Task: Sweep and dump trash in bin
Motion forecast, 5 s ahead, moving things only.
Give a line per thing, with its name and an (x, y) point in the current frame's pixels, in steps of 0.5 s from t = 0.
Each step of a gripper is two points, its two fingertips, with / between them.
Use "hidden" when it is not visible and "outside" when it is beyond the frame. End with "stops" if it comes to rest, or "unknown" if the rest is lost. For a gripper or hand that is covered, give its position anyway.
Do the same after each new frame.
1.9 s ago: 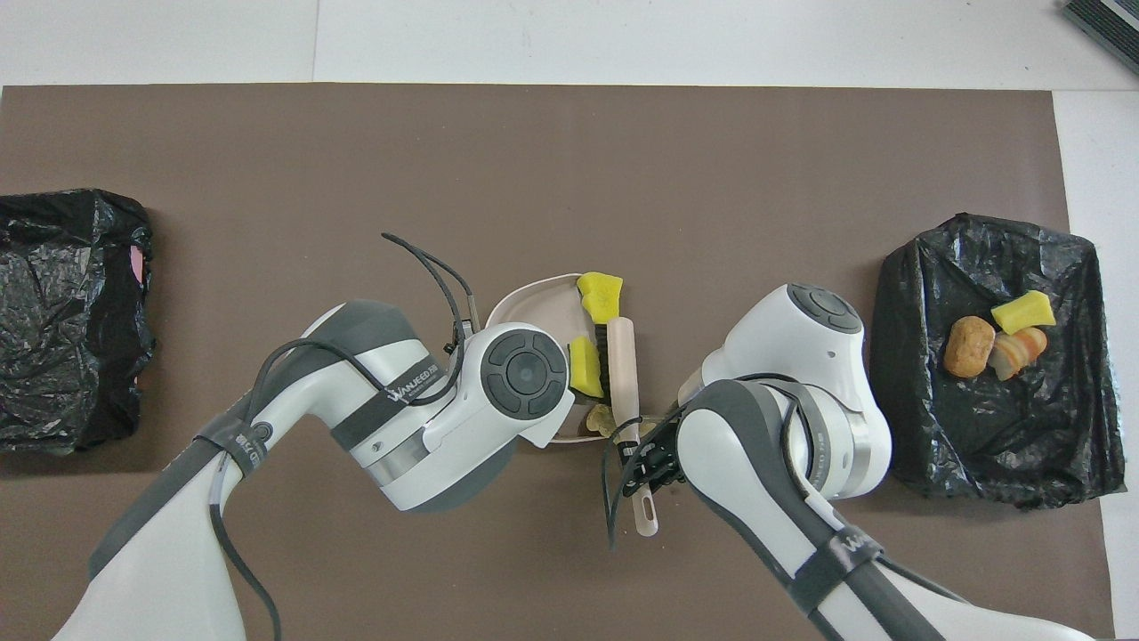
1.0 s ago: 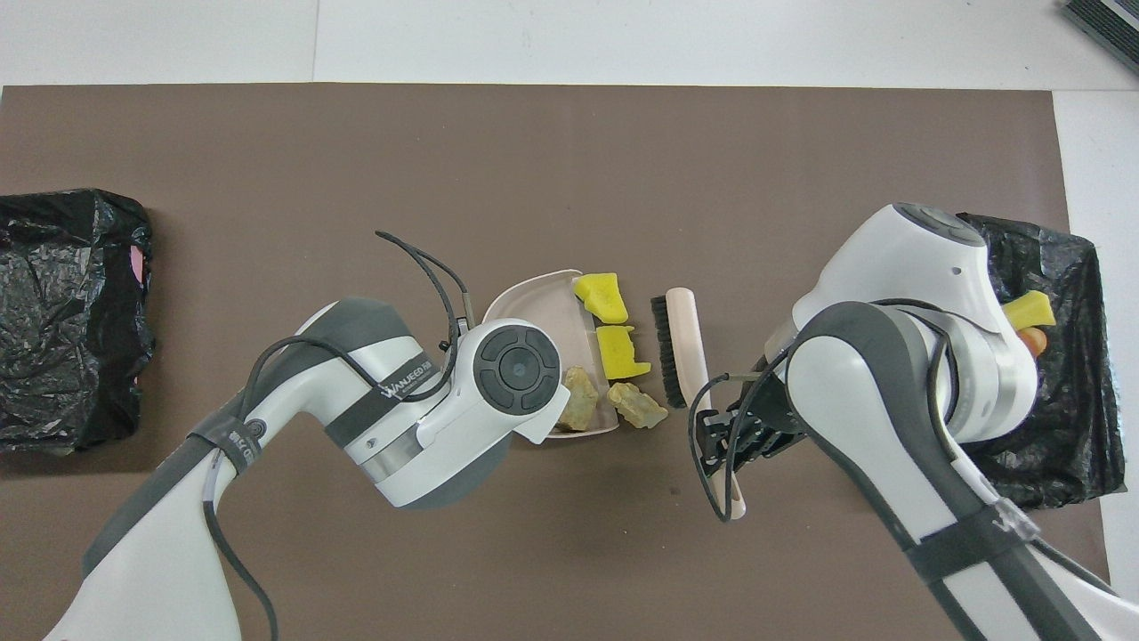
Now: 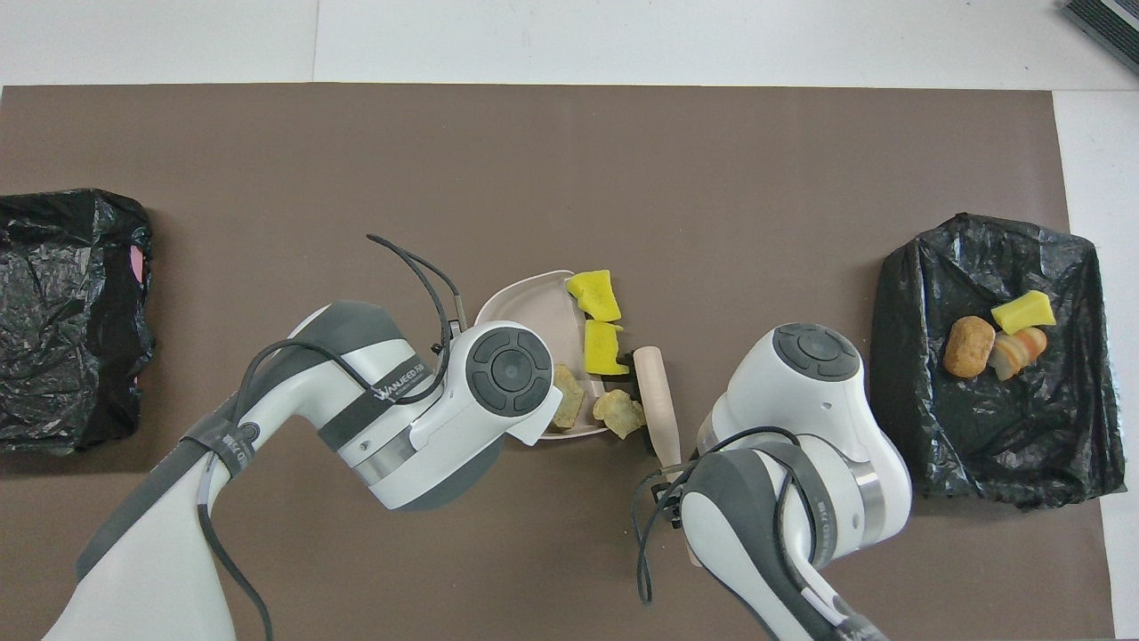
beige dustpan: (523, 360) (521, 360) (523, 358) (522, 357) (516, 352) (512, 351) (507, 349) (503, 350) (495, 357) (462, 344) (410, 327)
beige hand brush: (669, 454) (627, 454) (667, 415) (698, 377) (709, 322) (652, 353) (627, 375) (612, 389) (615, 395) (648, 398) (663, 427)
yellow sponge piece: (593, 294) (596, 285) (596, 282) (596, 281) (594, 283) (575, 297) (557, 307) (527, 296) (525, 302) (501, 289) (447, 269)
notched yellow sponge piece: (605, 347) (586, 335) (581, 336) (577, 335) (566, 328) (550, 331) (537, 327) (514, 323) (502, 326) (467, 309) (410, 294)
pale bread chunk: (562, 395) (559, 399) hidden hidden hidden hidden hidden hidden (504, 353) (470, 341) (414, 324)
golden pastry chunk: (618, 413) (593, 415) (572, 411) (562, 408) (558, 402) (555, 398) (550, 395) (545, 398) (525, 408) (487, 394) (434, 379)
robot's left gripper: (458, 386)/(453, 363) (455, 387)/(450, 364) (455, 386)/(450, 363) (456, 389)/(449, 367) (452, 389)/(444, 367) (447, 387)/(438, 365) (443, 384)/(435, 362) (443, 382)/(436, 359) (435, 375)/(433, 352) (387, 349)/(387, 324) (268, 332)/(267, 305)
robot's right gripper: (687, 514)/(670, 517) (627, 511)/(610, 513) (675, 493)/(657, 496) (753, 417)/(735, 424) (747, 357)/(731, 367) (680, 402)/(665, 410) (647, 438)/(632, 445) (618, 465)/(602, 475) (657, 454)/(640, 462) (695, 467)/(675, 473) (640, 560)/(618, 561)

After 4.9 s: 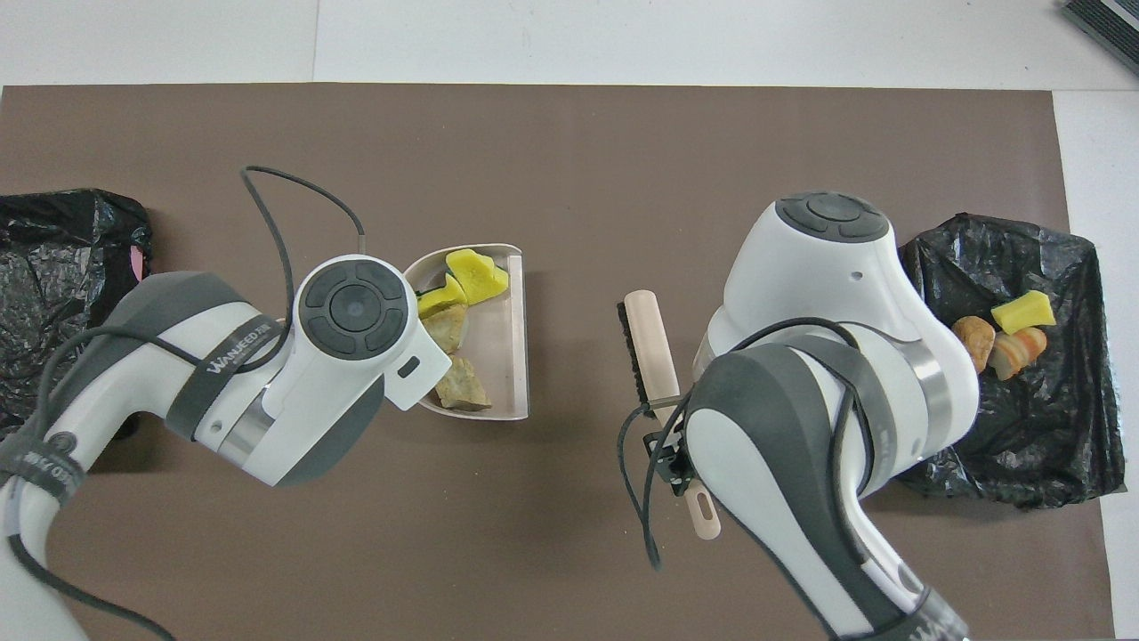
beige dustpan: (436, 331) (315, 311) (80, 275) (29, 286) (2, 294) hidden hidden (5, 267) (74, 254) (247, 252) (400, 258)
beige hand brush: (669, 411) (641, 482) (623, 537) (614, 547) (609, 552) (614, 545) stops
yellow sponge piece: (475, 274) (341, 249) (93, 213) hidden hidden (5, 269) (0, 267) hidden hidden hidden (0, 267)
notched yellow sponge piece: (438, 297) (306, 279) (54, 248) hidden hidden hidden hidden hidden hidden hidden hidden
pale bread chunk: (441, 328) (313, 313) (75, 284) hidden hidden (2, 319) (2, 319) hidden (2, 319) hidden hidden
golden pastry chunk: (459, 383) (340, 366) (107, 337) hidden hidden (18, 370) (18, 370) (18, 370) (18, 370) (18, 370) hidden
robot's left gripper: (302, 334)/(302, 307) (133, 332)/(126, 305) outside outside outside outside outside outside outside (189, 298)/(174, 276) (358, 323)/(337, 309)
robot's right gripper: (647, 533)/(625, 535) (642, 595)/(621, 596) (630, 610)/(610, 610) (623, 624)/(604, 624) (625, 624)/(605, 624) (634, 618)/(601, 617) (642, 608)/(573, 606) (671, 550)/(596, 543) (776, 451)/(692, 447) (922, 370)/(832, 373) (1092, 344)/(990, 346)

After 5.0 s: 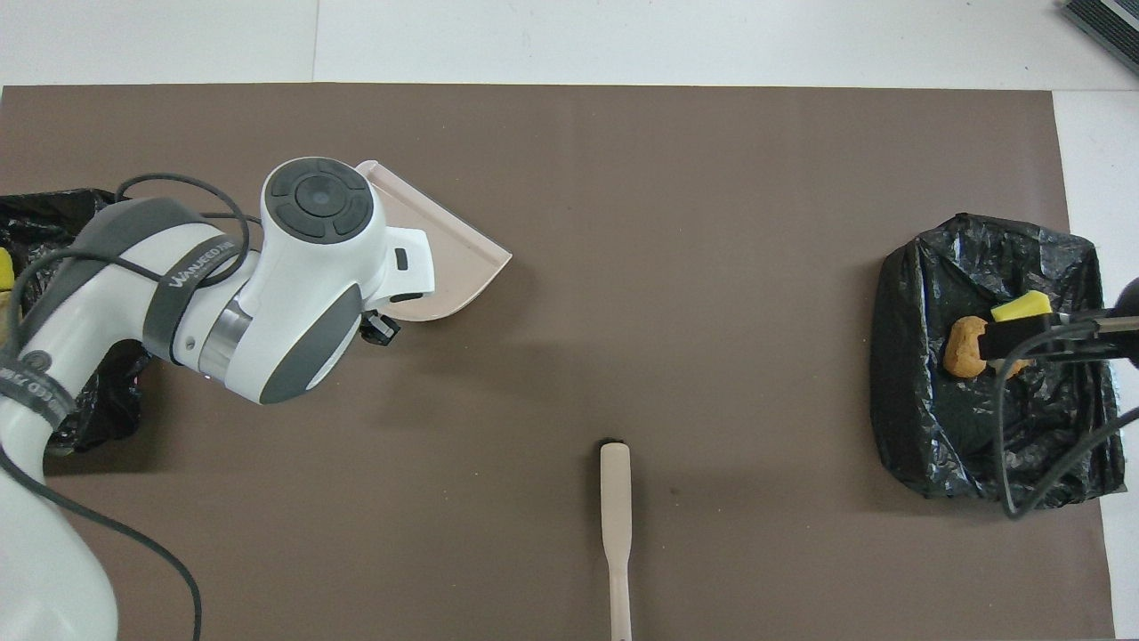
beige dustpan: (409, 258) (491, 260) (544, 249) (557, 246) (574, 247) (580, 253) stops
robot's left gripper: (367, 324)/(346, 310) (480, 304)/(456, 299) (567, 287)/(544, 287) (587, 290)/(564, 290) (595, 294)/(572, 293) (595, 294)/(571, 294) (607, 282)/(551, 282) (498, 257)/(421, 256) (302, 275)/(211, 260) (129, 309)/(24, 291) (60, 316)/outside
robot's right gripper: (1102, 346)/(999, 348) (1131, 352)/(1026, 353) (1119, 355)/(1017, 360) (1113, 355)/(1011, 360) (1122, 350)/(1020, 353) stops

